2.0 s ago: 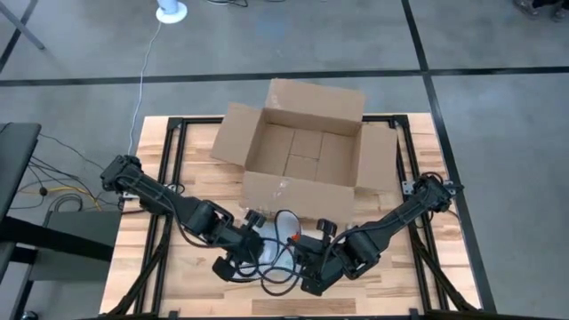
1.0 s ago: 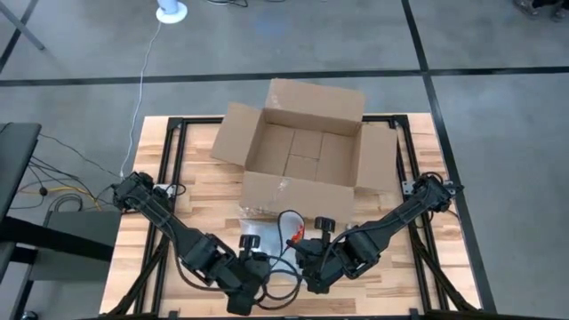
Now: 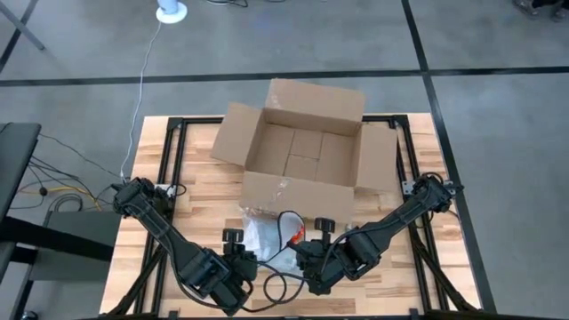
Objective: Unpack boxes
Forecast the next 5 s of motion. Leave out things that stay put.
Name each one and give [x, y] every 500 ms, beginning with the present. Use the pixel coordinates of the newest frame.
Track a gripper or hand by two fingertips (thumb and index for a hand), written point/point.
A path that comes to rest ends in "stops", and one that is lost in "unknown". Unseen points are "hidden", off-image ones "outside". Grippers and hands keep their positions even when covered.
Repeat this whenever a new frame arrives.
translucent pouch with black zipper: [272, 244] [272, 244] [268, 246] [263, 249] [259, 252] [251, 254] [256, 254] [265, 251] [276, 250] [278, 249] [281, 248]
left gripper: [255, 261]/[255, 265] [259, 252]/[260, 260] [243, 245]/[244, 251] [227, 237]/[227, 242] [211, 229]/[211, 233] [217, 226]/[218, 230] [228, 220]/[229, 223] [231, 222]/[231, 226] [245, 231]/[246, 235] [239, 226]/[241, 231] [251, 228]/[251, 239]
right gripper: [289, 242]/[287, 245] [289, 242]/[287, 245] [288, 242]/[286, 246] [287, 242]/[285, 246] [285, 243]/[284, 246] [251, 238]/[252, 248] [251, 229]/[252, 239] [246, 215]/[248, 222] [246, 214]/[248, 220] [249, 210]/[251, 216] [254, 203]/[255, 209]

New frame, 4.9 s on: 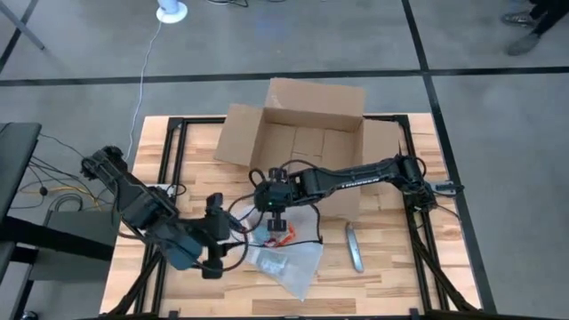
translucent pouch with black zipper: [280, 248] [285, 246] [285, 250] [285, 252] [285, 252] [285, 252] [284, 255] [279, 258] [277, 257] [273, 255] [266, 253]
left gripper: [246, 225]/[246, 236] [272, 240]/[269, 251] [230, 235]/[232, 247] [243, 228]/[247, 242] [273, 224]/[273, 236] [245, 230]/[248, 236] [238, 239]/[240, 244] [238, 245]/[240, 249] [237, 252]/[239, 255] [238, 256]/[240, 263] [239, 260]/[241, 270]
right gripper: [253, 204]/[254, 209] [258, 202]/[259, 207] [266, 205]/[267, 210] [267, 204]/[268, 209] [266, 202]/[267, 207] [268, 206]/[269, 215] [267, 216]/[269, 228] [262, 221]/[265, 236] [280, 231]/[278, 249] [277, 235]/[274, 251] [268, 237]/[266, 250]
human hand: outside outside outside outside [493, 56]/[495, 65] [478, 120]/[480, 130] [494, 271]/[497, 281] outside outside outside outside

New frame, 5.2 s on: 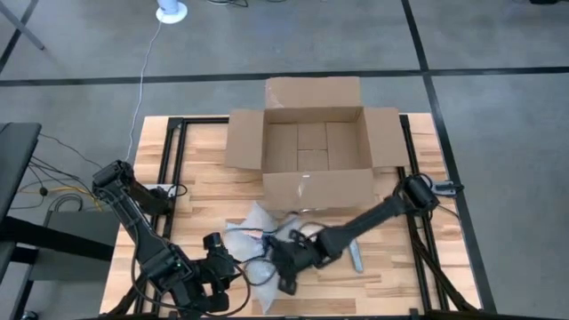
translucent pouch with black zipper: [264, 252] [254, 249] [243, 246] [235, 244] stops
left gripper: [240, 261]/[242, 273] [234, 252]/[237, 262] [227, 242]/[232, 252] [224, 234]/[230, 243] [230, 232]/[235, 240] [236, 230]/[241, 236] [229, 238]/[232, 241] [220, 250]/[223, 255] [225, 251]/[228, 256] [232, 252]/[235, 257] [229, 259]/[233, 263]
right gripper: [264, 238]/[262, 249] [256, 239]/[255, 249] [249, 241]/[248, 248] [243, 242]/[243, 248] [243, 242]/[243, 248] [244, 243]/[244, 248] [245, 245]/[245, 250] [243, 250]/[244, 255] stops

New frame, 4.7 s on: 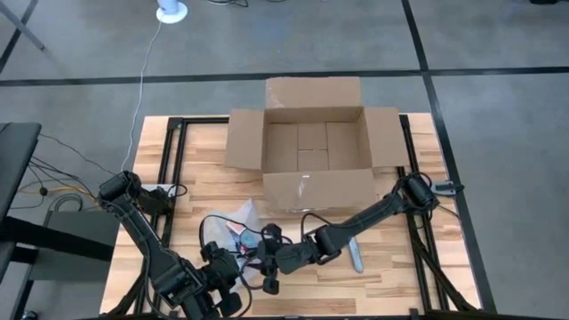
left gripper: [233, 252]/[236, 257] [227, 263]/[230, 268] [226, 269]/[234, 286] [230, 257]/[240, 277] [235, 245]/[245, 268] [244, 242]/[253, 259] [246, 244]/[255, 259] [254, 250]/[258, 255] [251, 255]/[255, 260] [238, 273]/[241, 276] [228, 282]/[230, 285]
right gripper: [246, 252]/[247, 257] [246, 253]/[247, 258] [253, 249]/[254, 253] [253, 248]/[254, 253] [252, 248]/[253, 252] [253, 248]/[254, 252] [255, 245]/[256, 250] [256, 245]/[257, 250] [256, 246]/[257, 251] [253, 252]/[255, 256] [251, 250]/[253, 255]

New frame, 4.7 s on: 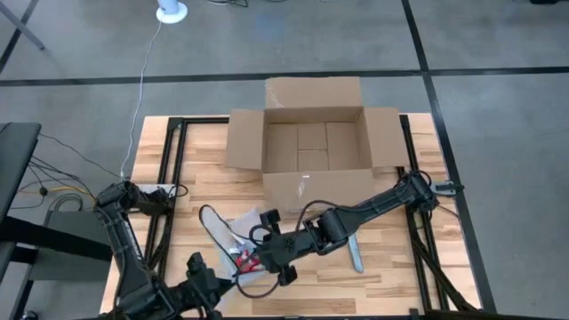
translucent pouch with black zipper: [240, 254] [239, 259] [238, 264] [236, 265] [240, 263] [239, 264] [241, 262] [243, 259] [247, 232] [248, 222] [249, 221]
left gripper: [232, 281]/[234, 284] [225, 282]/[227, 286] [218, 284]/[220, 287] [219, 290]/[220, 293] [226, 281]/[228, 284] [225, 283]/[227, 287] [225, 292]/[227, 296] [223, 304]/[225, 308] [217, 314]/[219, 317] [238, 279]/[240, 284] [242, 246]/[249, 256]
right gripper: [252, 254]/[253, 259] [250, 248]/[252, 252] [248, 241]/[251, 245] [234, 255]/[236, 260] [233, 271]/[236, 276] [229, 265]/[232, 270] [231, 257]/[235, 262] [237, 247]/[241, 252] [242, 223]/[245, 228] [244, 220]/[248, 225] [246, 217]/[249, 221]

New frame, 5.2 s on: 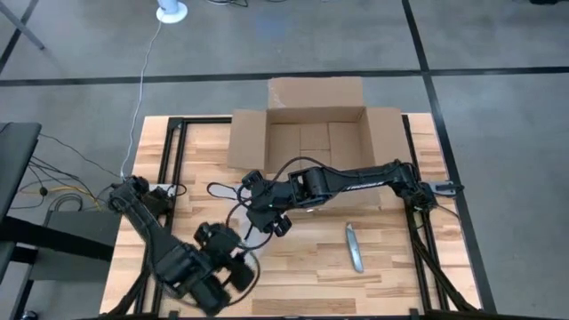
translucent pouch with black zipper: [249, 220] [250, 221] [252, 222] [254, 226] [254, 236] [255, 230] [253, 233] stops
left gripper: [237, 236]/[248, 250] [248, 226]/[257, 236] [256, 224]/[263, 232] [252, 258]/[257, 262] [248, 289]/[255, 293] [242, 300]/[249, 306] [235, 278]/[240, 283] [228, 255]/[231, 260] [234, 251]/[237, 255] [240, 247]/[243, 251] [244, 243]/[249, 248]
right gripper: [246, 213]/[250, 218] [247, 213]/[251, 218] [247, 212]/[251, 216] [245, 205]/[248, 209] [243, 196]/[246, 201] [248, 166]/[252, 170] [248, 176]/[252, 184] [249, 185]/[252, 197] [247, 188]/[251, 199] [246, 192]/[249, 201] [244, 193]/[247, 202]

